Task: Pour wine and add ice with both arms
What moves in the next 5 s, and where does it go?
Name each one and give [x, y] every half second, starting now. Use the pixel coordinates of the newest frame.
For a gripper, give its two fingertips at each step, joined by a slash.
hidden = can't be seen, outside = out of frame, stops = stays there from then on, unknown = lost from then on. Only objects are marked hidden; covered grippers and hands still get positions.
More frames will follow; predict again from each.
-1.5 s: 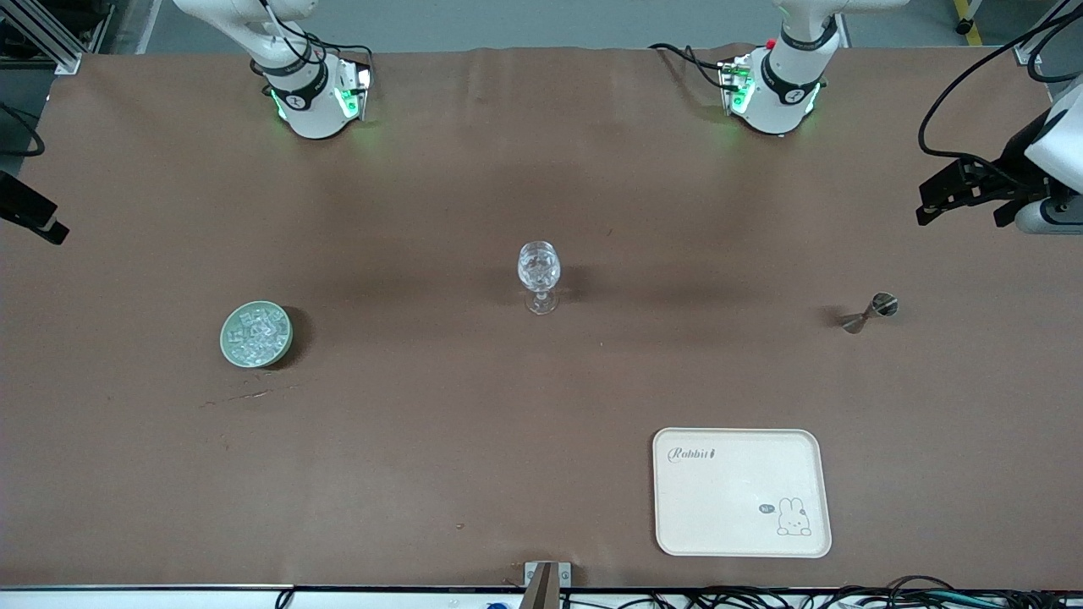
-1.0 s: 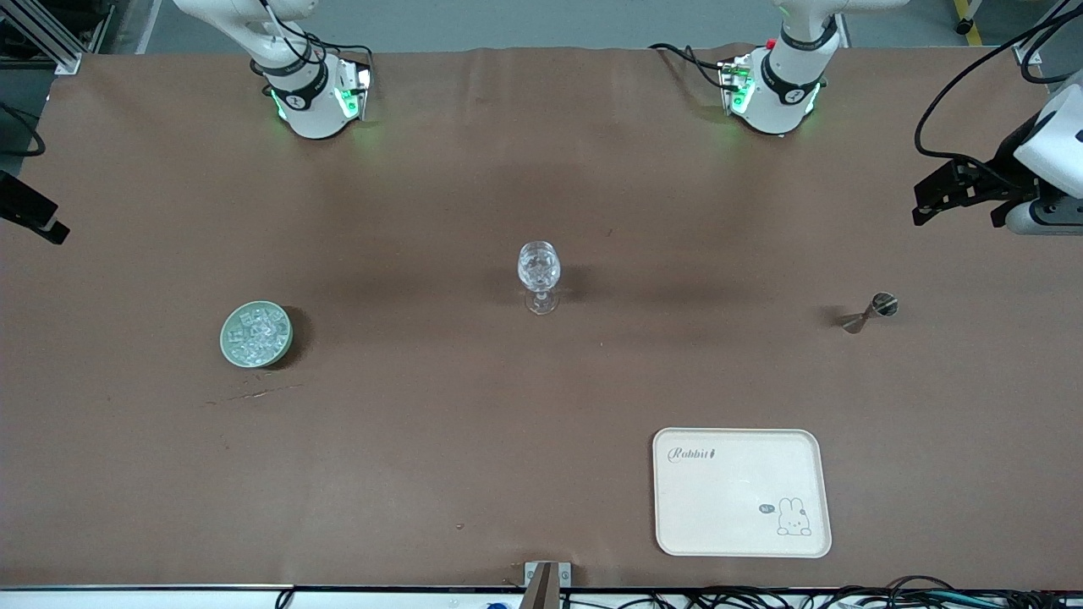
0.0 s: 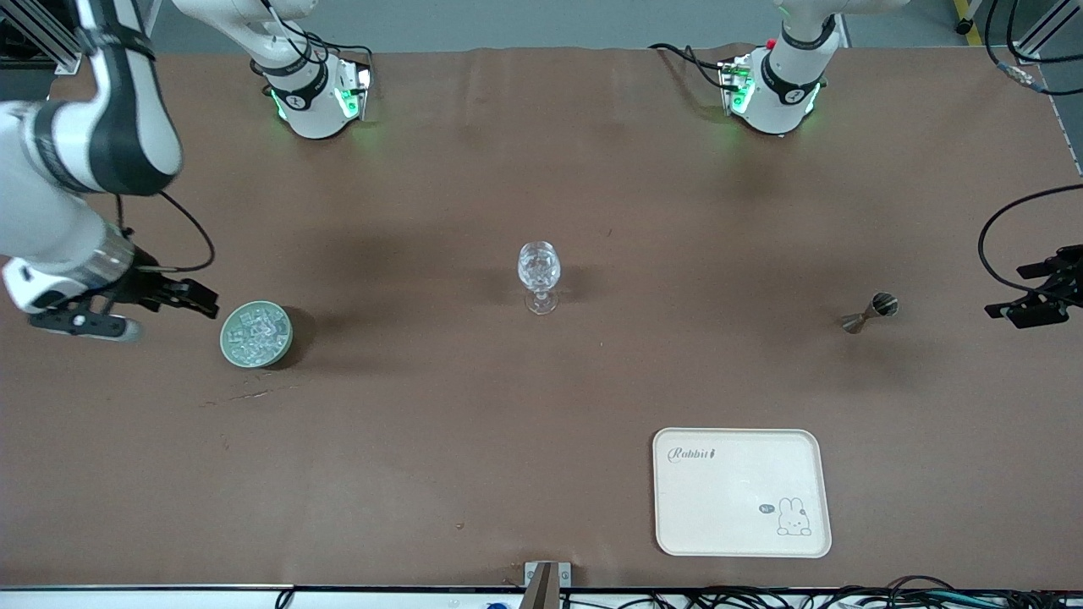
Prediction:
metal jigger: [870, 313] [870, 313] [870, 313] [870, 313] [870, 313] [870, 313] [875, 312] [844, 301] [763, 276] [679, 256] [610, 246]
robot's left gripper: [988, 311]/[1017, 275] [962, 341]/[968, 299] [916, 336]/[914, 293] [887, 338]/[880, 297] [870, 333]/[863, 301] [859, 323]/[856, 309] [861, 321]/[859, 311] [855, 312]/[853, 301] [755, 287]/[755, 277] [646, 263]/[647, 252] [607, 259]/[609, 248]
robot's right gripper: [160, 306]/[212, 312] [214, 324]/[260, 329] [236, 328]/[274, 330] [246, 325]/[277, 326] [246, 329]/[275, 330] [249, 329]/[275, 330] [255, 330]/[270, 331] [234, 337]/[250, 338] [158, 334]/[177, 336] [67, 282]/[90, 284] [29, 255]/[54, 258]

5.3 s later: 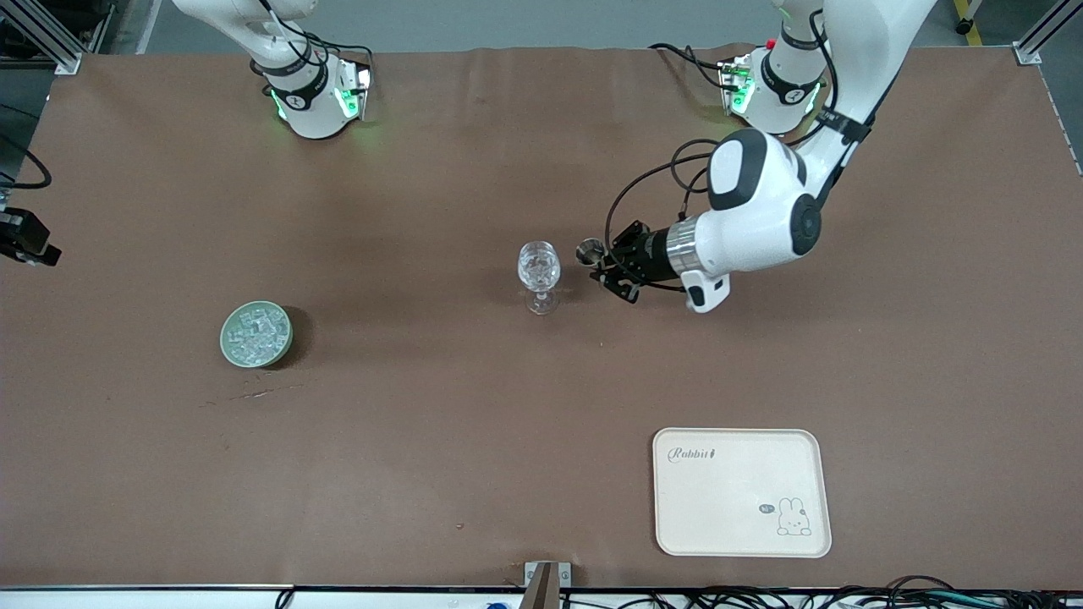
metal jigger: [591, 261] [577, 256] [567, 262] [565, 261] [563, 260] [562, 259] [562, 258] [562, 257] [605, 277] [663, 305] [725, 339]
robot's left gripper: [594, 275]/[596, 264] [582, 273]/[585, 263] [575, 283]/[578, 273] [568, 283]/[572, 273] [576, 281]/[580, 271] [576, 274]/[581, 264] [585, 276]/[589, 266] [583, 276]/[587, 266] [577, 269]/[582, 259] [632, 301]/[636, 290] [731, 355]/[732, 344]
robot's right gripper: [31, 255]/[55, 258] [32, 255]/[57, 258] [34, 255]/[59, 258] [39, 256]/[63, 259] [43, 256]/[67, 259] [46, 257]/[70, 259] [46, 257]/[70, 259] [47, 257]/[71, 259] [47, 257]/[71, 259] [119, 256]/[141, 260] [299, 253]/[318, 260]

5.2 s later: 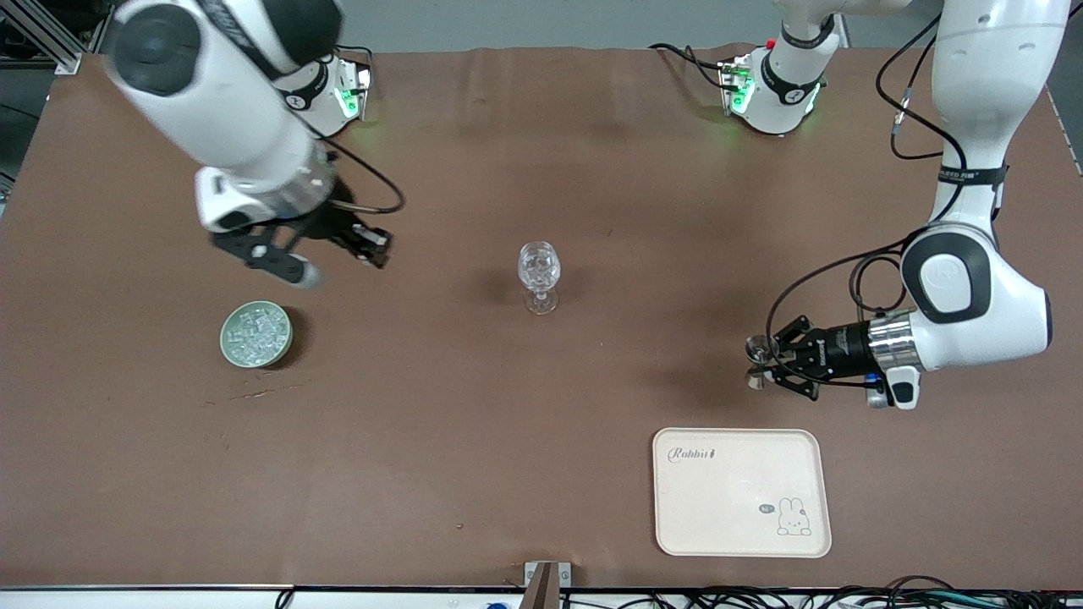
metal jigger: [756, 360] [772, 408] [766, 449] [748, 469] [748, 480] stops
robot's left gripper: [752, 374]/[751, 362] [765, 419]/[762, 407] [762, 466]/[756, 453] [742, 481]/[736, 470] [744, 491]/[735, 474] [767, 505]/[742, 456] [791, 463]/[774, 414] [846, 430]/[843, 384] [854, 358]/[888, 329] [888, 263]/[952, 259] [887, 224]/[958, 224]
robot's right gripper: [367, 254]/[385, 262] [469, 259]/[485, 267] [509, 249]/[525, 257] [522, 256]/[537, 264] [522, 259]/[537, 266] [521, 259]/[538, 267] [516, 256]/[544, 270] [468, 252]/[517, 277] [257, 267]/[315, 297] [49, 251]/[117, 276] outside/[32, 254]

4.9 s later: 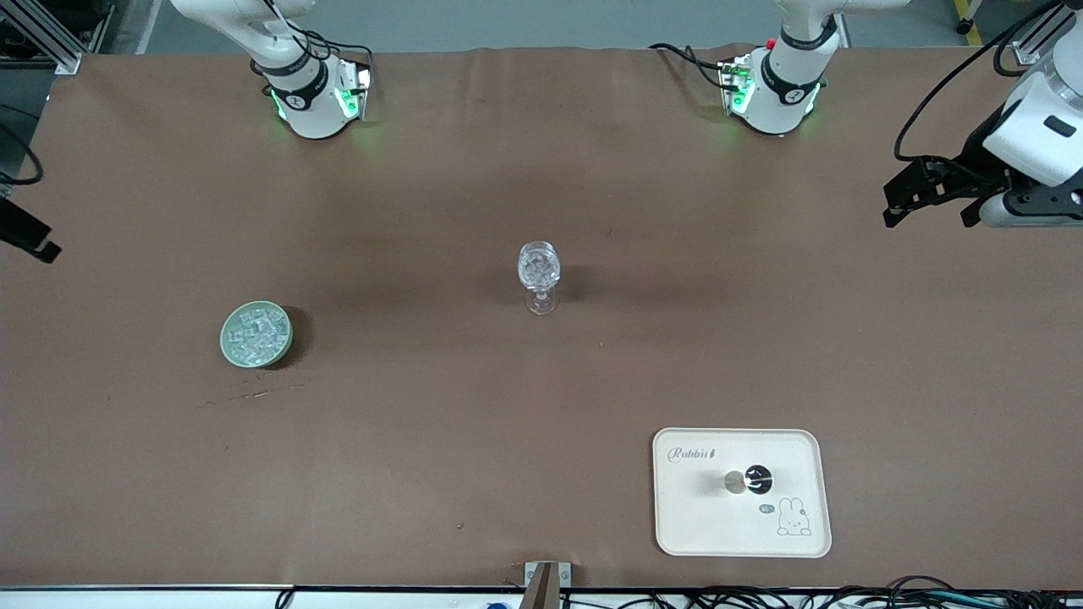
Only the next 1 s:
robot's left gripper: [888, 222]/[959, 222] [883, 228]/[953, 229] [871, 234]/[939, 234]

